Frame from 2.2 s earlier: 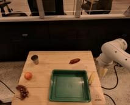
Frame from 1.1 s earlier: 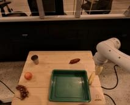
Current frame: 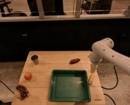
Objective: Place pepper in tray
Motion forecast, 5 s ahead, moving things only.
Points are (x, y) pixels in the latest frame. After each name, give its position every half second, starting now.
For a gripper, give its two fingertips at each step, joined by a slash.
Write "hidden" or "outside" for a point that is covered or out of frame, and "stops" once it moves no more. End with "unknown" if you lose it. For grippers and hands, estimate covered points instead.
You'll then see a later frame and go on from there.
robot's right gripper: (92, 71)/(89, 58) (90, 70)/(87, 57) (88, 69)/(86, 56) (87, 68)/(84, 56) (86, 68)/(83, 55) (84, 67)/(82, 55) (83, 67)/(81, 55) (82, 66)/(80, 55) (81, 66)/(79, 55) (80, 66)/(78, 55) (79, 67)/(77, 56)

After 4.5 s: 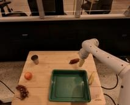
robot's right gripper: (80, 66)/(78, 55) (79, 67)/(77, 56) (79, 67)/(77, 56) (79, 68)/(77, 57) (79, 68)/(77, 58) (79, 69)/(77, 58) (79, 69)/(77, 59) (79, 69)/(77, 60) (79, 69)/(77, 60) (79, 70)/(77, 60) (79, 68)/(77, 58)

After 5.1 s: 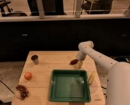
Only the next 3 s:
robot's right gripper: (79, 68)/(76, 58) (79, 67)/(76, 57) (77, 66)/(75, 60) (76, 64)/(76, 63) (76, 64)/(76, 63) (77, 63)/(77, 61) (78, 62)/(78, 61)

